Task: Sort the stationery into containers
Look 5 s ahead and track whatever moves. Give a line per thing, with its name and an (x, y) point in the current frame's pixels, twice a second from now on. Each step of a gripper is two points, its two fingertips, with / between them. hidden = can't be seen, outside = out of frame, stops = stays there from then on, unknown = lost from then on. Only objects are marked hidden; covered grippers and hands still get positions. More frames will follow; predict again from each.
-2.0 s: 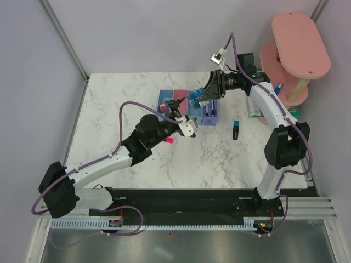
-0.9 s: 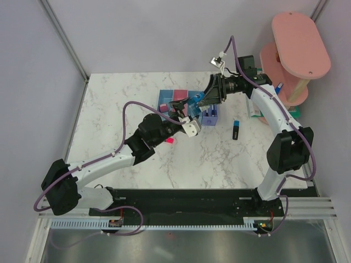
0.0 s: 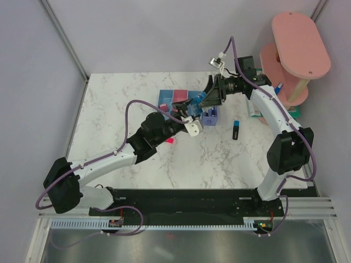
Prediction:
round blue jar with patterned lid: (197, 104) (198, 105) (188, 89) hidden hidden hidden hidden hidden hidden hidden hidden
robot's left gripper: (193, 99)/(200, 114) (191, 100)/(198, 114) (178, 88)/(184, 102) (174, 83)/(179, 95) (175, 92)/(177, 104) (176, 90)/(176, 103) (181, 92)/(178, 104) (184, 93)/(180, 104) (185, 94)/(181, 105) (187, 92)/(183, 107) (184, 89)/(182, 106)
robot's right gripper: (199, 106)/(196, 102) (200, 99)/(198, 97) (201, 91)/(206, 87) (208, 101)/(216, 93) (213, 109)/(222, 99) (213, 115)/(222, 105) (215, 116)/(225, 106) (217, 117)/(227, 106) stops

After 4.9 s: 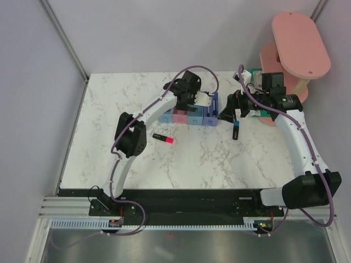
robot's left gripper: (185, 89)/(183, 105) (182, 96)/(181, 113) (183, 101)/(182, 117) (186, 83)/(189, 101) (169, 89)/(176, 108) (165, 101)/(170, 119) (162, 100)/(168, 119) (161, 101)/(167, 120) (160, 102)/(165, 121) (159, 105)/(164, 125) (159, 106)/(164, 125)
robot's right gripper: (218, 117)/(228, 107) (218, 116)/(229, 106) (219, 115)/(229, 105) (219, 115)/(230, 105) (231, 104)/(248, 97) (253, 103)/(274, 104) (262, 95)/(283, 99) (263, 90)/(283, 95) (263, 90)/(280, 94) (265, 88)/(279, 92) (268, 85)/(281, 90)

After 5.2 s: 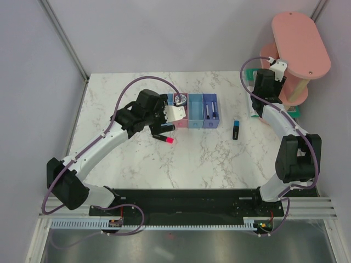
robot's left gripper: (159, 106)/(164, 125) (158, 107)/(163, 126) (148, 105)/(156, 123) (130, 106)/(142, 121) (133, 128)/(142, 144) (141, 132)/(146, 148) (145, 129)/(149, 146) (145, 128)/(150, 145) (146, 127)/(151, 144) (147, 126)/(152, 144) (150, 124)/(154, 142)
robot's right gripper: (271, 85)/(280, 88) (274, 86)/(279, 87) (256, 84)/(261, 85) (200, 92)/(203, 90) (177, 97)/(180, 94) (168, 97)/(170, 95) (164, 101)/(167, 99) (164, 101)/(166, 98) (163, 101)/(166, 98) (164, 102)/(168, 99) (169, 99)/(174, 93)

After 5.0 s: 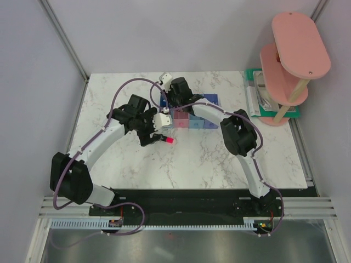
pink-capped black highlighter: (163, 138) (163, 138) (162, 139) (162, 139) (162, 139) (163, 142) (163, 144) (165, 146) (184, 116) (195, 106) (197, 95)
blue-capped black highlighter: hidden (236, 130) (236, 130) (236, 130) (236, 130) (236, 130) (233, 129) (233, 129) (231, 111) (219, 94) (203, 99)
robot's left gripper: (150, 125)/(154, 142) (156, 126)/(155, 143) (162, 128)/(158, 144) (164, 130)/(160, 140) (160, 139)/(156, 147) (160, 140)/(158, 144) (159, 143)/(159, 143) (160, 146)/(160, 147) (180, 117)/(181, 118) (192, 110)/(193, 111) (195, 100)/(196, 101)
robot's right gripper: (168, 99)/(173, 94) (195, 77)/(211, 68) (218, 118)/(233, 110) (224, 124)/(239, 117) (224, 131)/(239, 125) (228, 135)/(242, 131) (234, 130)/(234, 130) (235, 131)/(235, 131) (233, 111)/(234, 111) (220, 95)/(221, 95) (204, 100)/(204, 100)

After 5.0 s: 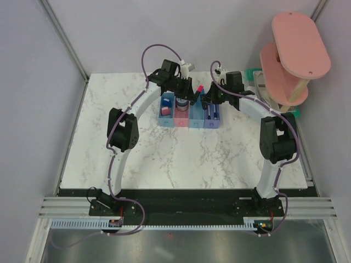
pink-capped black highlighter: (197, 95) (196, 96) (196, 97) (196, 99) (196, 101) (194, 106) (192, 110) (193, 110) (195, 110) (194, 110) (192, 111)
blue-capped black highlighter: (203, 99) (201, 102) (200, 104) (198, 108) (198, 112) (198, 112) (198, 113) (199, 113) (202, 113) (201, 113) (198, 113)
robot's left gripper: (195, 100)/(196, 101) (195, 101)/(196, 101) (194, 101)/(197, 102) (194, 102)/(197, 102) (192, 102)/(199, 103) (180, 93)/(188, 95) (140, 90)/(150, 93) (140, 100)/(149, 103) (151, 110)/(158, 114) (152, 110)/(159, 114) (148, 109)/(155, 113)
robot's right gripper: (204, 100)/(204, 100) (200, 102)/(201, 102) (197, 103)/(201, 102) (198, 103)/(203, 103) (207, 99)/(213, 97) (215, 102)/(222, 100) (220, 102)/(227, 101) (223, 103)/(231, 101) (222, 104)/(229, 103) (222, 104)/(229, 102) (218, 104)/(225, 102)

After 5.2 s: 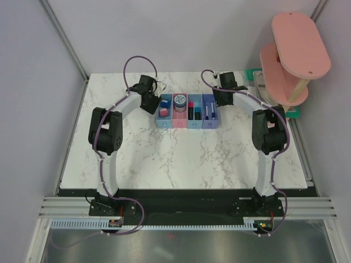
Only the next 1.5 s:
robot's left gripper: (148, 108)/(155, 113) (139, 104)/(152, 111) (113, 95)/(132, 102) (107, 111)/(127, 116)
robot's right gripper: (217, 104)/(225, 102) (218, 104)/(234, 98) (231, 101)/(249, 94) (231, 112)/(249, 102)

